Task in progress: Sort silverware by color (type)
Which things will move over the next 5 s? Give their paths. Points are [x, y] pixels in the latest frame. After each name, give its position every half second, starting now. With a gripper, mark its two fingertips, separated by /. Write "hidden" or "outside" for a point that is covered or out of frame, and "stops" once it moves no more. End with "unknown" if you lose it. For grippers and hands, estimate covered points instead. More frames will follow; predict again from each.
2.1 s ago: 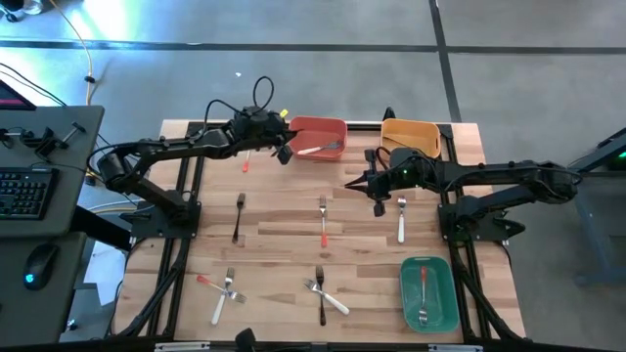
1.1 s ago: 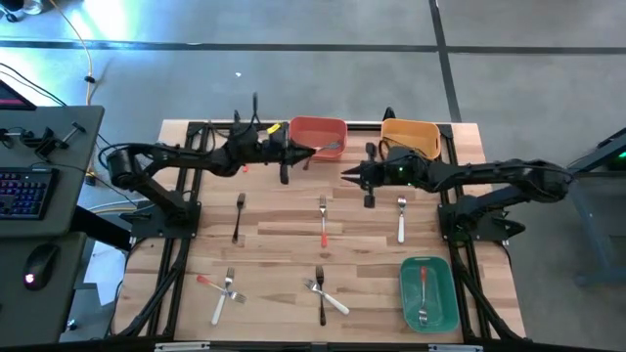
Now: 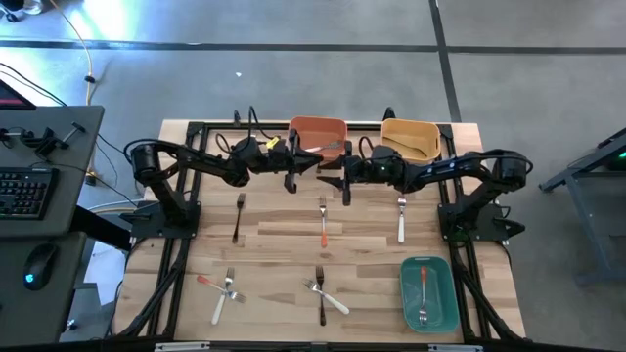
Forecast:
black fork: [319, 162] [319, 163] [321, 167] [324, 173] [327, 176] [333, 163] [356, 172] stops
robot's left gripper: [324, 160]/[324, 160] [324, 161]/[324, 161] [325, 165]/[325, 165] [329, 171]/[329, 172] [330, 172]/[330, 172] [328, 161]/[328, 165] [313, 154]/[313, 155] [307, 162]/[307, 162] [312, 177]/[312, 177] [304, 172]/[304, 172] [288, 159]/[288, 159]
robot's right gripper: [317, 175]/[318, 167] [325, 172]/[326, 164] [325, 176]/[325, 167] [325, 181]/[324, 173] [324, 182]/[324, 181] [336, 163]/[336, 163] [382, 133]/[382, 133] [373, 151]/[373, 151] [364, 174]/[367, 168] [361, 174]/[364, 169] [359, 171]/[362, 167]

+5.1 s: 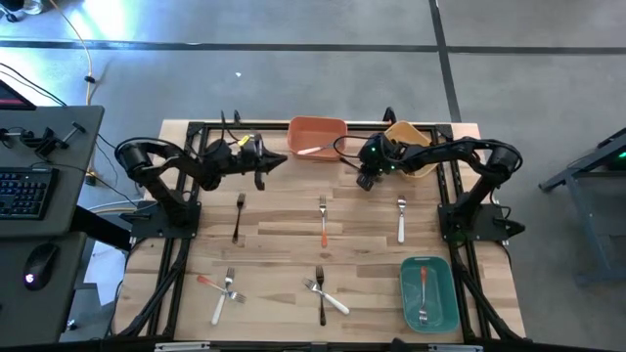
black fork: [358, 168] [361, 173] [369, 171] [399, 140] [401, 154] [400, 154] [400, 154] stops
robot's right gripper: [360, 171]/[361, 168] [362, 175]/[362, 175] [366, 178]/[366, 178] [403, 153]/[403, 153] [398, 152]/[400, 150] [392, 184]/[395, 181] [413, 182]/[413, 182] [430, 165]/[430, 165] [437, 158]/[437, 158] [396, 137]/[396, 137] [372, 154]/[372, 154]

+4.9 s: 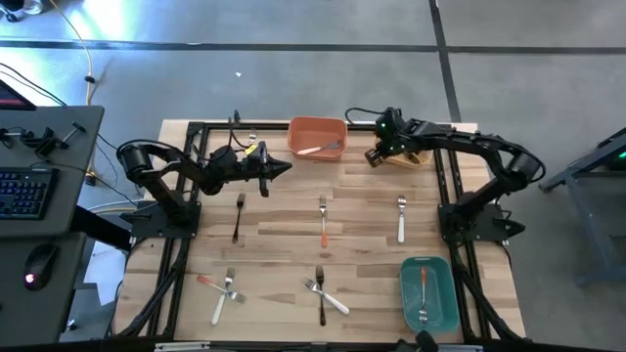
robot's right gripper: [377, 151]/[377, 151] [370, 149]/[370, 149] [386, 185]/[386, 185] [401, 171]/[401, 171] [407, 163]/[407, 163] [365, 156]/[365, 156] [368, 151]/[368, 151] [359, 149]/[359, 149] [350, 152]/[350, 152] [348, 155]/[348, 155] [343, 168]/[343, 168]

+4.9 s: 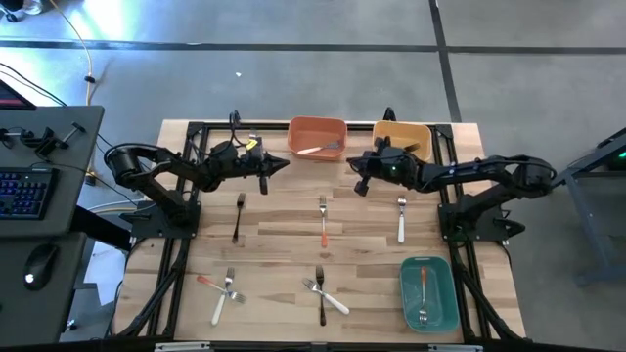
robot's left gripper: [290, 162]/[290, 162] [292, 169]/[292, 169] [294, 172]/[294, 172] [296, 184]/[296, 184] [289, 215]/[288, 219] [268, 248]/[266, 253] [247, 266]/[246, 275] [240, 282]/[237, 295] [235, 285]/[233, 298] [234, 287]/[232, 294] [239, 283]/[239, 283]
robot's right gripper: [346, 161]/[346, 161] [339, 200]/[339, 200] [351, 221]/[351, 221] [363, 229]/[363, 229] [361, 227]/[361, 227] [357, 229]/[357, 229] stops

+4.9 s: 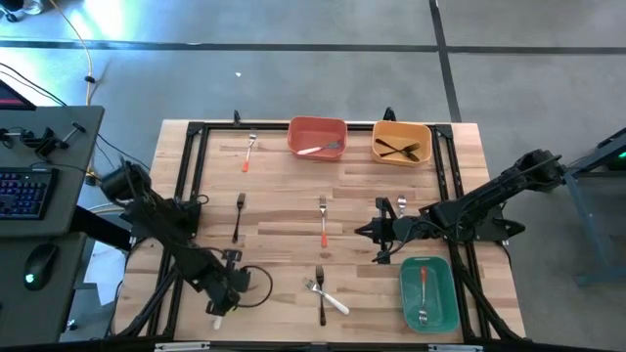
orange-handled fork: hidden [280, 245] [286, 237] [295, 224] [305, 211] [307, 208] [307, 208] [307, 208] [308, 207] [314, 206] [325, 206]
robot's left gripper: [236, 286]/[236, 286] [268, 255]/[268, 255] [297, 222]/[297, 222] [306, 209]/[306, 209] [314, 211]/[314, 211] [314, 209]/[314, 209] [314, 209]/[314, 209] [314, 207]/[314, 207] [314, 206]/[314, 206] [315, 207]/[315, 209] [313, 210]/[312, 214]
robot's right gripper: [355, 232]/[355, 232] [357, 232]/[357, 232] [337, 223]/[337, 222] [327, 217]/[328, 205] [310, 210]/[311, 201] [316, 212]/[317, 205] [313, 215]/[314, 203] [313, 210]/[313, 204] [303, 209]/[304, 202] [309, 208]/[309, 208] [335, 205]/[335, 205]

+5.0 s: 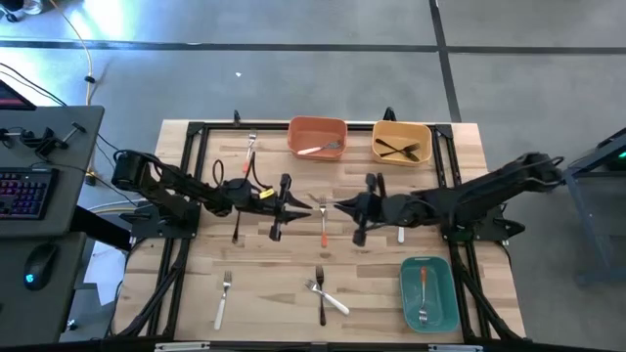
orange-handled fork: [325, 206] [377, 223] [411, 264] [426, 279] [426, 283] hidden hidden hidden hidden [427, 299] [427, 299]
robot's left gripper: [313, 210]/[312, 214] [303, 217]/[303, 217] [301, 219]/[301, 219] [301, 218]/[301, 218] [291, 217]/[291, 217] [272, 210]/[272, 210] [267, 206]/[267, 206] stops
robot's right gripper: [335, 205]/[335, 205] [383, 230]/[383, 230] [412, 271]/[412, 271] [436, 290]/[436, 290] [438, 289]/[438, 289] [429, 287]/[429, 287] [427, 292]/[427, 292] [425, 295]/[425, 295] [422, 293]/[422, 293] [427, 301]/[433, 294] [389, 291]/[390, 290]

